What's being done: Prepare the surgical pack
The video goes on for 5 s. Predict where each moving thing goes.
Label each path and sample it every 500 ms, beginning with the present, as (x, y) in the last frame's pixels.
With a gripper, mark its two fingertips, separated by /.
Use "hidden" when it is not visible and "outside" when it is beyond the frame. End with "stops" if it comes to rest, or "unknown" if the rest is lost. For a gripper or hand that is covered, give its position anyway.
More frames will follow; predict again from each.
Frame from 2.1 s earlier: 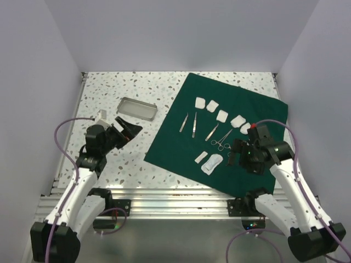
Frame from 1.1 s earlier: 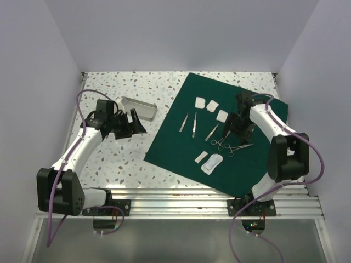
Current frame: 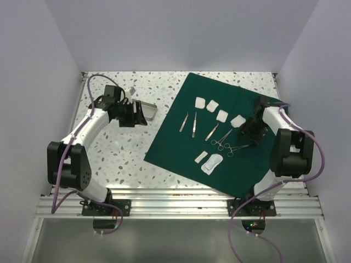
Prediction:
white gauze pad: hidden hidden hidden (246, 129) (246, 129) (246, 129) (245, 128) (242, 124) (237, 117) (236, 118) (236, 120)
robot's right gripper: (239, 141)/(247, 147) (237, 144)/(245, 150) (237, 146)/(244, 151) (239, 141)/(246, 146) (241, 129)/(248, 134) (244, 129)/(251, 134) (248, 129)/(249, 130) (248, 121)/(248, 121) (240, 113)/(240, 113) (239, 118)/(239, 118) (238, 122)/(240, 124)

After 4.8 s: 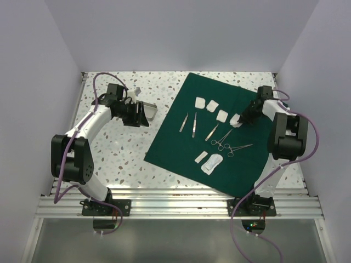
white gauze pad: (236, 120) (236, 120) (236, 120) (236, 120) (233, 117) (226, 113) (223, 113) stops
white gauze pad: (237, 122) (237, 122) (237, 122) (236, 121) (233, 117) (226, 113) (223, 114) (220, 115) stops
robot's right gripper: (238, 121)/(239, 122) (238, 123)/(243, 127) (238, 122)/(243, 125) (240, 121)/(241, 122) (236, 115)/(236, 115) (221, 103)/(221, 103) (221, 112)/(221, 112) (223, 114)/(224, 114) (225, 116)/(225, 116) stops

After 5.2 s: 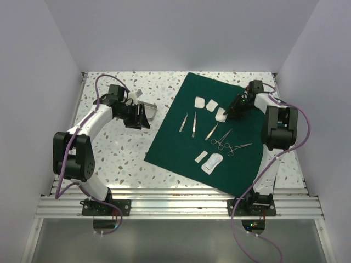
white gauze pad: (220, 115) (220, 115) (220, 114) (220, 114) (220, 114) (220, 114) (218, 113) (217, 113) (217, 112) (215, 110) (195, 114)
white gauze pad: (220, 115) (220, 115) (220, 115) (220, 115) (220, 115) (220, 114) (218, 114) (217, 113) (217, 113) (215, 111) (195, 114)
white gauze pad: (222, 116) (222, 116) (221, 115) (221, 115) (221, 115) (221, 115) (219, 114) (218, 113) (218, 113) (215, 111) (195, 114)
robot's left gripper: (142, 128)/(150, 127) (142, 128)/(150, 127) (142, 128)/(150, 127) (142, 128)/(150, 127) (142, 128)/(150, 127) (142, 128)/(150, 127) (142, 128)/(150, 127) (142, 128)/(150, 127) (143, 128)/(151, 127) (156, 122)/(166, 121) (170, 111)/(177, 113)
robot's right gripper: (224, 114)/(228, 117) (224, 114)/(229, 118) (221, 115)/(225, 118) (220, 114)/(225, 118) (221, 113)/(227, 117) (222, 113)/(228, 117) (221, 112)/(225, 115) (219, 110)/(223, 113) (220, 111)/(221, 112) (219, 106)/(219, 106) (191, 115)/(191, 115)

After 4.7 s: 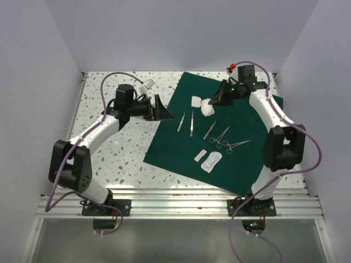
white gauze pad: (207, 108) (186, 118) (183, 116) (176, 112) (157, 103) (148, 104) (149, 107) (148, 109) (148, 110) (148, 111) (147, 115)
white gauze pad: (207, 108) (186, 118) (183, 116) (176, 112) (157, 103) (148, 104) (149, 107) (148, 109) (148, 110) (148, 111) (147, 115)
white gauze pad: (208, 109) (186, 118) (183, 116) (176, 112) (157, 103) (148, 104) (149, 107) (148, 109) (148, 110) (148, 111) (147, 115)
robot's left gripper: (164, 117)/(173, 117) (173, 113)/(179, 115) (178, 117)/(182, 117) (181, 119)/(181, 119) (157, 103)/(157, 103) (148, 104)/(148, 104) (149, 106)/(149, 106) (151, 112)/(151, 112) (150, 113)/(150, 113) (150, 114)/(150, 114) (146, 115)/(150, 111)
robot's right gripper: (209, 104)/(209, 104) (187, 114)/(187, 114) (183, 113)/(183, 113) (181, 109)/(185, 112) (197, 104)/(209, 110) (198, 108)/(210, 114) (199, 111)/(211, 117) stops

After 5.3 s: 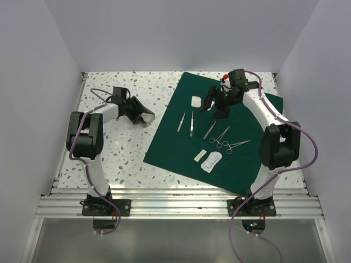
white gauze pad: (208, 104) (208, 104) (208, 104) (208, 104) (208, 104) (207, 104) (204, 102) (195, 99) (192, 99) (195, 102) (195, 102)
robot's left gripper: (145, 119)/(150, 113) (143, 120)/(150, 113) (139, 115)/(148, 109) (139, 111)/(147, 108) (141, 114)/(148, 112) (142, 114)/(149, 112) (142, 115)/(149, 113) (143, 116)/(150, 114) (143, 117)/(150, 115) stops
robot's right gripper: (200, 111)/(211, 118) (199, 112)/(210, 119) (199, 111)/(210, 118) (204, 106)/(212, 111) (209, 103)/(215, 108) (207, 101)/(211, 104) (205, 99)/(206, 99) (189, 92)/(189, 92) (194, 100)/(194, 100) (197, 102)/(197, 102) (198, 100)/(198, 100)

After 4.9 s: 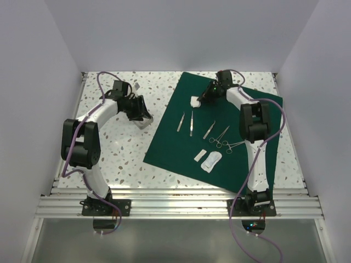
white gauze pad: (195, 102) (196, 102) (196, 102) (196, 102) (196, 102) (195, 101) (195, 101) (195, 100) (196, 101) (186, 103) (182, 108)
white gauze pad: (196, 101) (196, 101) (196, 101) (196, 101) (196, 101) (195, 101) (195, 101) (195, 100) (196, 101) (186, 103) (182, 108)
robot's left gripper: (144, 119)/(150, 117) (144, 120)/(151, 117) (144, 121)/(151, 118) (144, 122)/(152, 119) (144, 121)/(151, 119) (147, 121)/(153, 118) (149, 119)/(156, 116) (150, 118)/(158, 115) (156, 112)/(163, 108) (167, 108)/(172, 104) (173, 106)/(175, 102)
robot's right gripper: (198, 100)/(198, 100) (197, 99)/(200, 101) (199, 100)/(203, 102) (196, 100)/(200, 103) (196, 100)/(199, 102) (198, 102)/(198, 102) (197, 100)/(197, 100) (198, 99)/(198, 99) (199, 99)/(199, 99) (190, 97)/(190, 97) (184, 106)/(184, 106)

